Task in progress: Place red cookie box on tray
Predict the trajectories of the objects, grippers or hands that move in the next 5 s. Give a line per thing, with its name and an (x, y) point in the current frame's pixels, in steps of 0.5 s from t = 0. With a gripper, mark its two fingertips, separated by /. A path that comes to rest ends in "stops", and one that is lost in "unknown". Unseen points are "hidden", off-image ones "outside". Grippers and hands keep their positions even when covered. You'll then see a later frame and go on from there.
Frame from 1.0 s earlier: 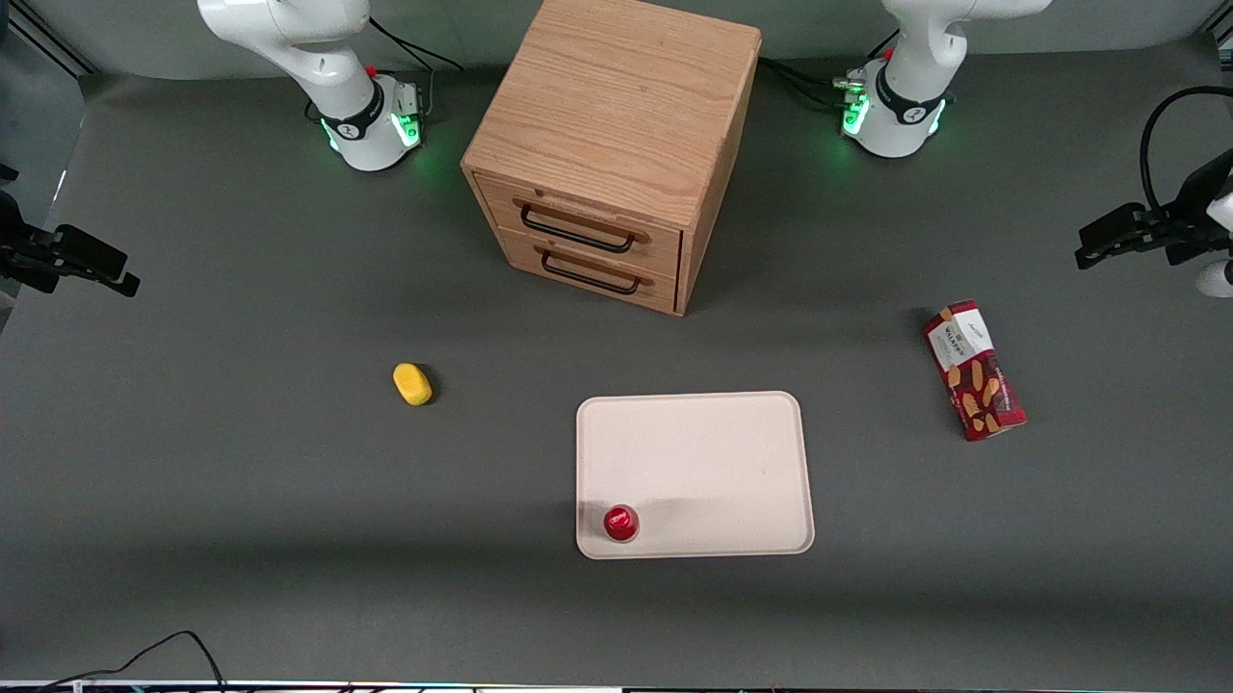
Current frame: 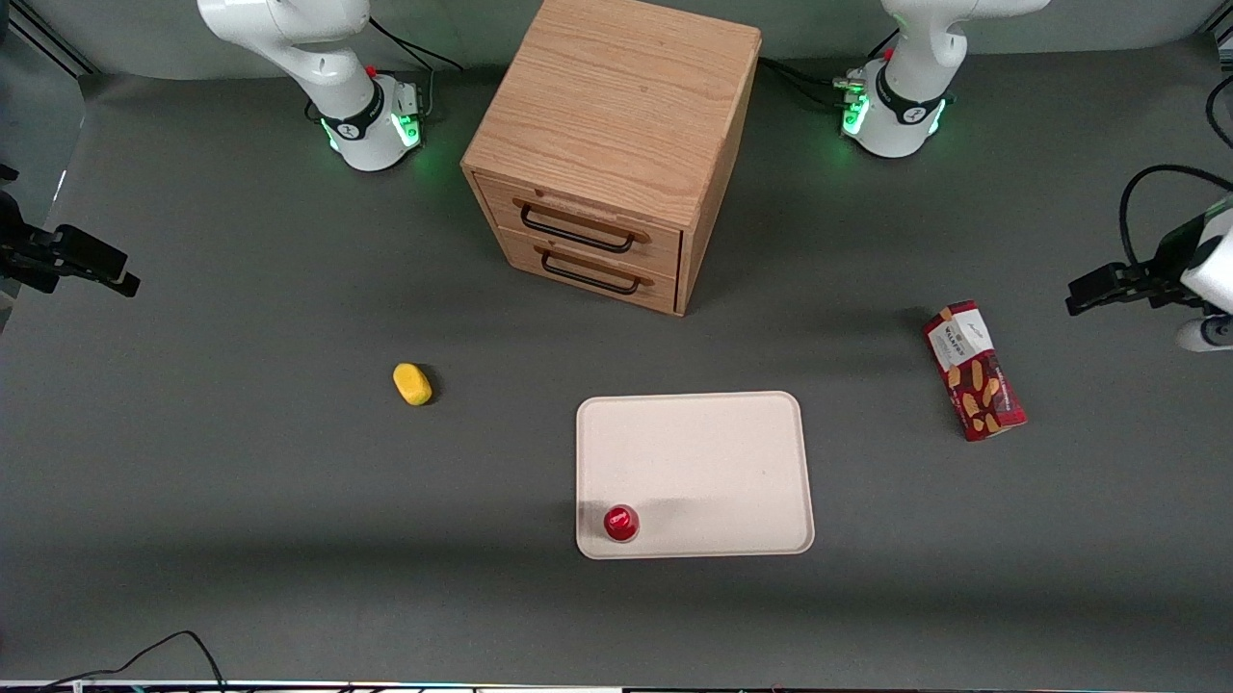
red cookie box: (975, 370) (975, 370) (975, 370) (1008, 344) (1043, 317) (1082, 285) (988, 295) (776, 340) (735, 398) (746, 433) (758, 456)
gripper: (1073, 307)/(1149, 300) (1031, 344)/(1097, 337) (976, 366)/(1031, 360) (968, 381)/(998, 378) (1004, 367)/(1007, 366) (1107, 294)/(1111, 293) (987, 316)/(991, 315) (766, 344)/(770, 342) (736, 413)/(739, 412) (750, 445)/(753, 443) (765, 471)/(768, 470)

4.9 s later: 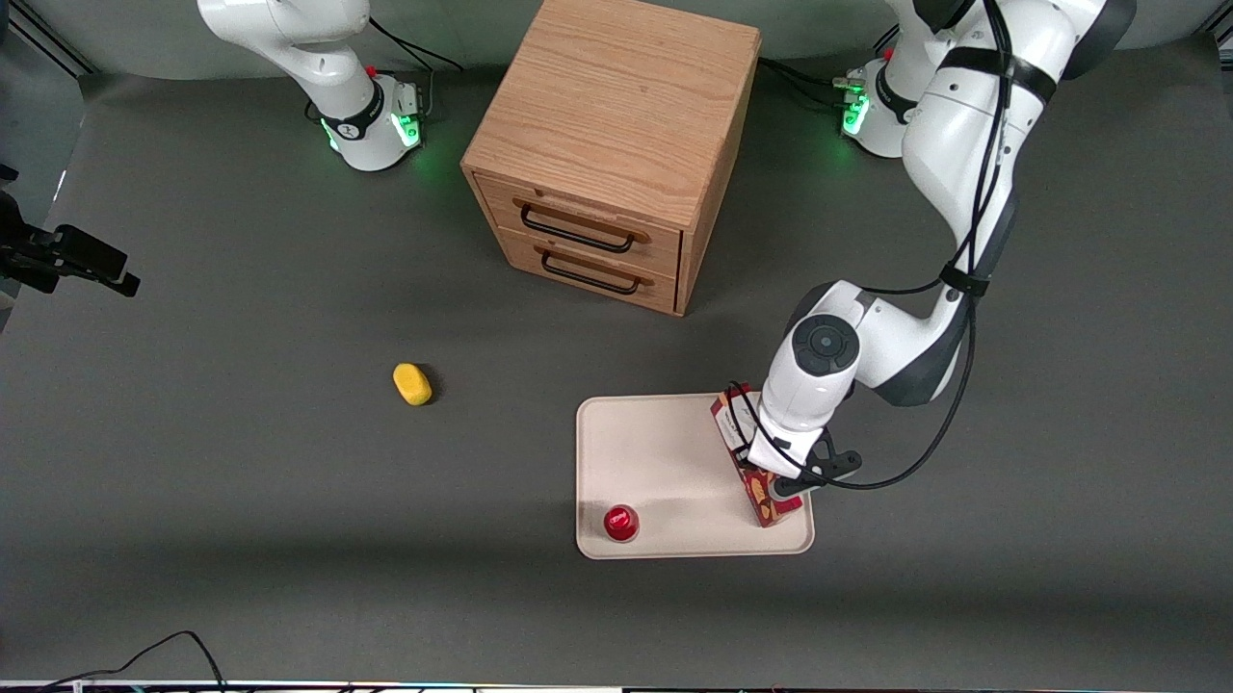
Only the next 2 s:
gripper: (764, 468)/(767, 466) (771, 482)/(784, 477) (762, 468)/(816, 444) (840, 386)/(912, 368) (1011, 282)/(1094, 277)

